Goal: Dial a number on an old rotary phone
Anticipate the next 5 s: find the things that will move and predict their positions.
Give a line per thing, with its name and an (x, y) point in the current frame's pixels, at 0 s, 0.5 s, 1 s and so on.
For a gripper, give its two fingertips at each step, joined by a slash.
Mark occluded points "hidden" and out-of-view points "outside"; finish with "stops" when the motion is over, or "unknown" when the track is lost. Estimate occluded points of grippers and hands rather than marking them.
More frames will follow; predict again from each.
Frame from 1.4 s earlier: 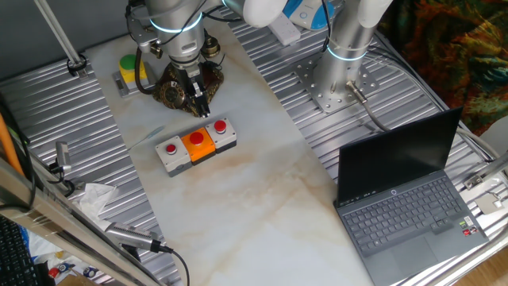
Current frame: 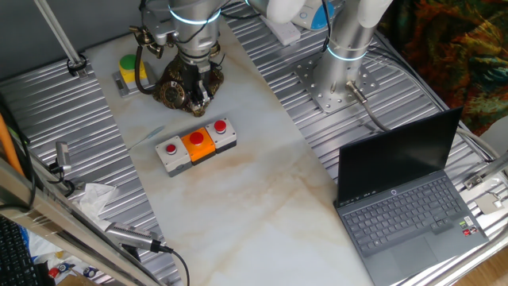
gripper: (195, 107)/(195, 107) (195, 109)/(195, 109) (195, 111)/(195, 111) (191, 110)/(191, 110) (182, 112)/(182, 112) (172, 117)/(172, 117) (163, 121)/(163, 121) (159, 123)/(157, 120) (156, 124)/(153, 120) stops

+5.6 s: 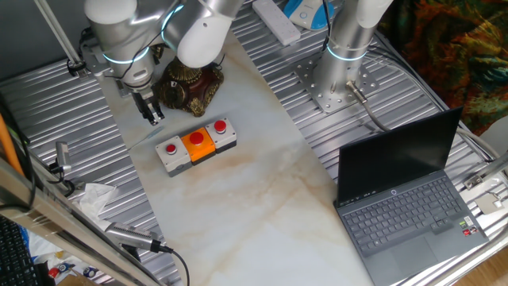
gripper: (154, 123)/(154, 122) (154, 123)/(154, 122) (154, 122)/(154, 122) (155, 123)/(154, 121) (155, 127)/(153, 122) (150, 131)/(147, 126) (138, 137)/(135, 132) (136, 137)/(136, 137) (137, 143)/(134, 138) stops

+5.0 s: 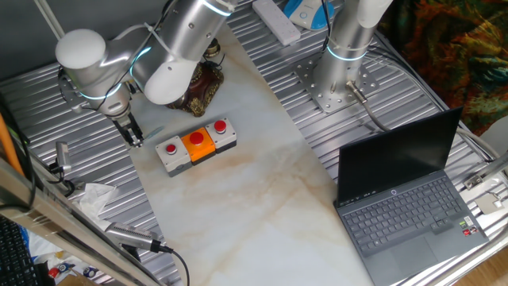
translucent blue plastic dropper: (147, 137) (147, 137) (147, 137) (146, 136) (146, 133) (145, 130) (151, 127) (156, 125) (160, 122) stops
gripper: (138, 144)/(135, 139) (137, 143)/(137, 142) (137, 143)/(137, 142) (137, 142)/(137, 142) (136, 139)/(136, 139) (139, 135)/(138, 134) (145, 130)/(144, 130) (149, 129)/(149, 129) (153, 128)/(153, 127) stops

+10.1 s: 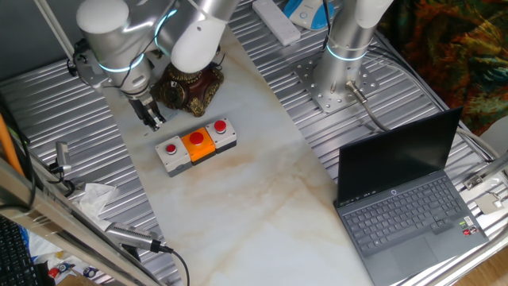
translucent blue plastic dropper: (162, 122) (165, 124) (169, 117) (174, 110) (174, 106) (174, 102) (172, 95) (171, 91) (167, 91) (161, 92) (158, 92)
gripper: (155, 128)/(155, 128) (158, 130)/(158, 129) (161, 124)/(161, 124) (167, 115)/(167, 115) (165, 112)/(164, 112) (163, 109)/(163, 108) (161, 103)/(160, 102) (160, 100)/(160, 99) (155, 95)/(155, 95) (149, 99)/(149, 99) (147, 99)/(146, 99)

